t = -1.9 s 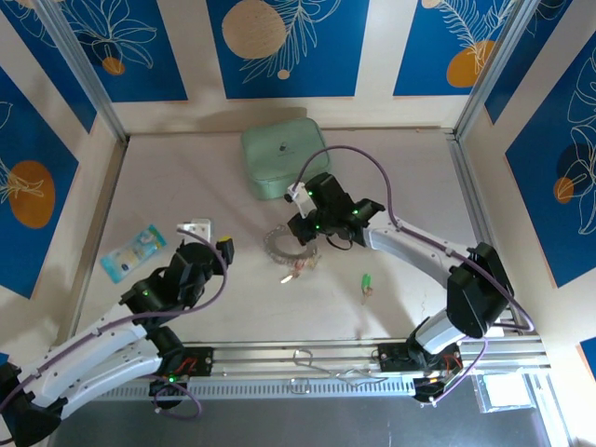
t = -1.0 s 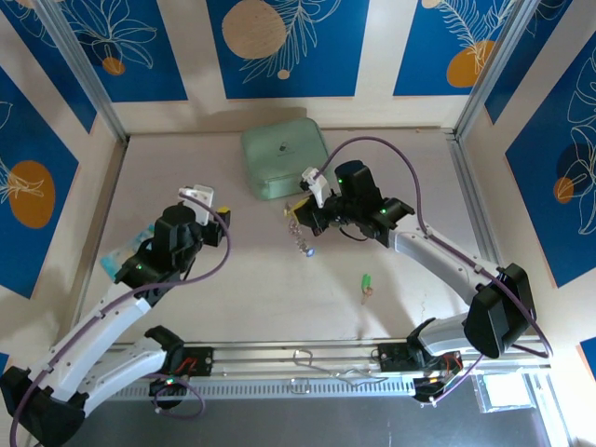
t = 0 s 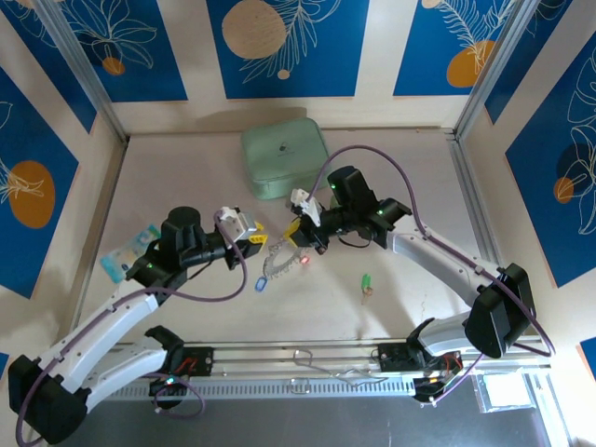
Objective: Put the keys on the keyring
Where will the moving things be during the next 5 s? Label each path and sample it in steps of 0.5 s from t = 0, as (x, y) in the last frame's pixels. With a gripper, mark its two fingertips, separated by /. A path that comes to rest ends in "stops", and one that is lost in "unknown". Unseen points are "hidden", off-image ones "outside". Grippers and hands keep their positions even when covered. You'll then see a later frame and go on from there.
large metal keyring with tagged keys: (283, 256) (282, 260) (282, 264) (282, 270) (283, 269) (282, 272) (281, 268) (282, 276) stops
robot's left gripper: (262, 228)/(266, 235) (272, 240)/(275, 248) (277, 248)/(277, 248) (277, 250)/(277, 251) (278, 251)/(279, 251) (279, 253)/(279, 253) (274, 248)/(277, 258) (277, 253)/(279, 262) (279, 259)/(279, 260) stops
robot's right gripper: (286, 237)/(286, 236) (282, 244)/(282, 243) (279, 246)/(279, 246) (290, 250)/(291, 239) (286, 256)/(286, 247) (282, 254)/(282, 253) (286, 251)/(286, 250) (285, 258)/(285, 257) (286, 261)/(285, 254) (290, 267)/(291, 253) (284, 261)/(284, 256)

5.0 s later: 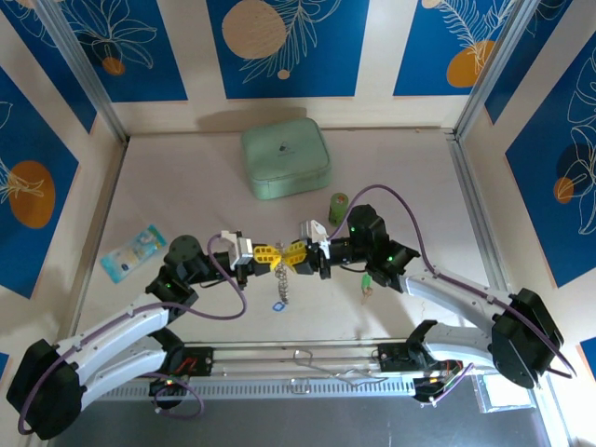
large metal keyring with tagged keys: (281, 275) (284, 276) (283, 276) (284, 278) (285, 279) (289, 278) (293, 278) (293, 281) (290, 278) (289, 277) (290, 273)
robot's right gripper: (284, 261)/(284, 256) (286, 265)/(286, 256) (287, 265)/(287, 258) (286, 261)/(287, 254) (284, 260)/(284, 259) (288, 256)/(288, 255) (289, 262)/(289, 261) (287, 263)/(287, 261) (301, 259)/(301, 247) (295, 263)/(294, 252) (290, 257)/(289, 248)

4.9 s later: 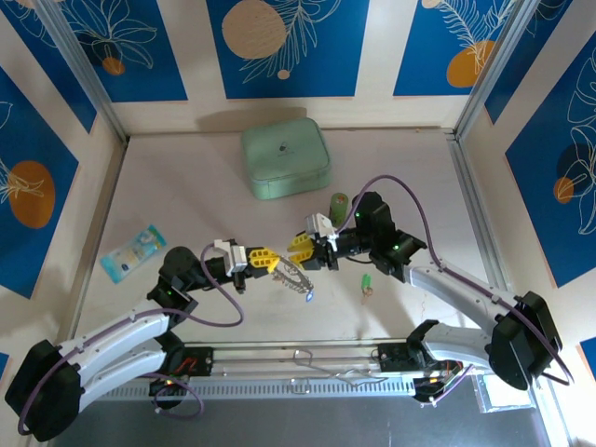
large metal keyring with tagged keys: (292, 276) (284, 264) (284, 262) (283, 261) (280, 264) (277, 266) (277, 268) (280, 269) (283, 274) stops
robot's left gripper: (278, 257)/(278, 257) (271, 247)/(272, 248) (271, 249)/(272, 249) (271, 246)/(271, 247) (272, 244)/(272, 244) (271, 245)/(271, 246) (275, 249)/(275, 249) (279, 252)/(279, 252) (280, 253)/(280, 253) (264, 239)/(269, 249) (271, 252)/(275, 260)
robot's right gripper: (290, 258)/(289, 249) (294, 265)/(295, 247) (289, 270)/(293, 254) (287, 260)/(288, 257) (286, 259)/(287, 257) (282, 270)/(285, 255) (296, 247)/(298, 235) (289, 259)/(288, 247) (283, 256)/(283, 252) (285, 252)/(285, 252) (286, 256)/(286, 255)

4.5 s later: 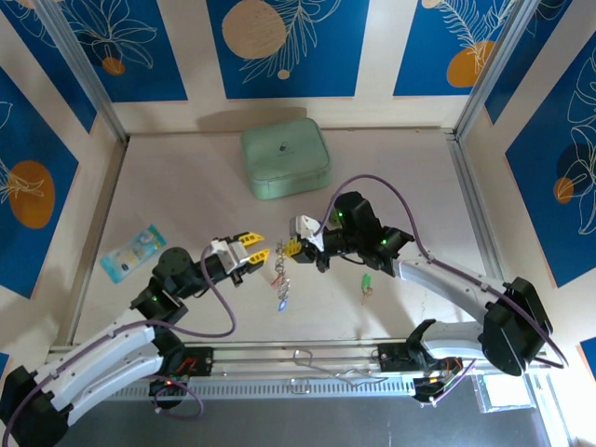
large metal keyring with tagged keys: (281, 275) (285, 274) (289, 274) (292, 274) (293, 274) (289, 275) (289, 268) (288, 266) (284, 265) (278, 260) (278, 255)
robot's left gripper: (264, 238)/(269, 248) (271, 252)/(275, 260) (274, 257)/(276, 261) (276, 258)/(277, 259) (275, 259)/(275, 260) (277, 260)/(277, 260) (272, 254)/(272, 254) (271, 252)/(271, 252) (269, 248)/(269, 248) (266, 242)/(267, 243) (263, 234)/(263, 234)
robot's right gripper: (285, 252)/(285, 251) (287, 256)/(287, 256) (283, 258)/(283, 257) (281, 260)/(281, 249) (300, 254)/(300, 243) (290, 261)/(289, 250) (293, 265)/(295, 247) (291, 268)/(296, 251) (292, 261)/(293, 259) (290, 259)/(291, 257) (285, 251)/(286, 249)

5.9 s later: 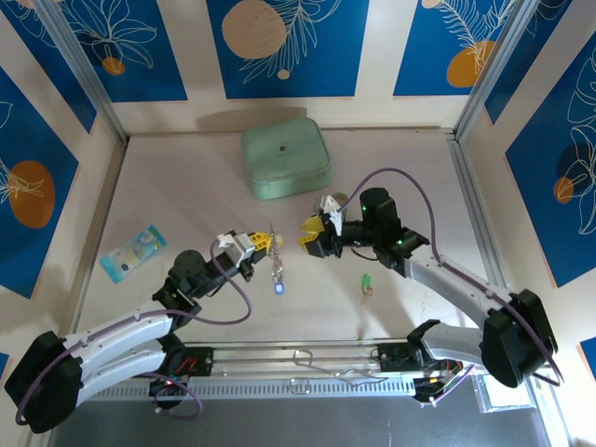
large metal keyring with tagged keys: (276, 256) (277, 258) (279, 259) (284, 267) (288, 273) (290, 274) (291, 277) stops
robot's left gripper: (269, 236)/(269, 237) (277, 242)/(277, 243) (277, 242)/(278, 243) (277, 241)/(279, 243) (277, 243)/(282, 252) (281, 251)/(283, 255) (285, 255)/(285, 255) (286, 258)/(286, 259) (286, 255)/(288, 263) (284, 257)/(286, 265) (287, 266)/(287, 266)
robot's right gripper: (299, 240)/(302, 228) (285, 248)/(286, 239) (283, 246)/(283, 244) (283, 246)/(283, 245) (286, 251)/(286, 251) (287, 255)/(287, 254) (295, 265)/(295, 252) (292, 260)/(291, 250) (289, 258)/(289, 257) (290, 259)/(290, 258) (290, 265)/(290, 260)

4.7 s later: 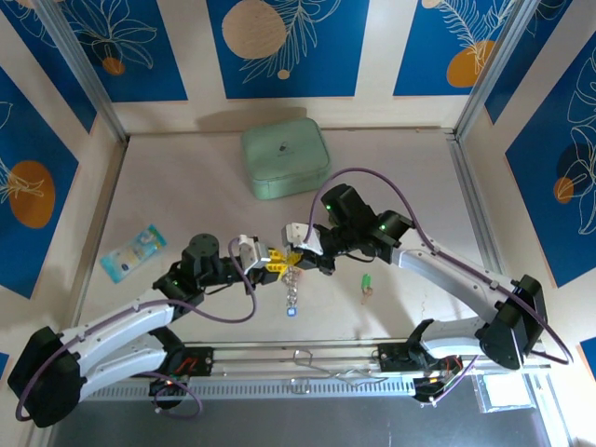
large metal keyring with tagged keys: (292, 281) (292, 280) (290, 283) (289, 285) (288, 284) (288, 284) (288, 283) (283, 273) (281, 267) stops
robot's left gripper: (285, 259)/(287, 266) (287, 265)/(287, 265) (287, 264)/(288, 264) (287, 263)/(287, 268) (288, 266)/(288, 269) (289, 266)/(289, 269) (287, 265)/(287, 266) (281, 252)/(281, 252) (275, 245)/(275, 245) stops
robot's right gripper: (290, 262)/(290, 261) (299, 266)/(298, 252) (293, 268)/(292, 258) (291, 265)/(290, 265) (292, 269)/(292, 269) (293, 270)/(293, 269) (300, 265)/(301, 249) (329, 249)/(339, 245) (357, 276)/(371, 279) (362, 289)/(374, 292) (364, 287)/(373, 290)

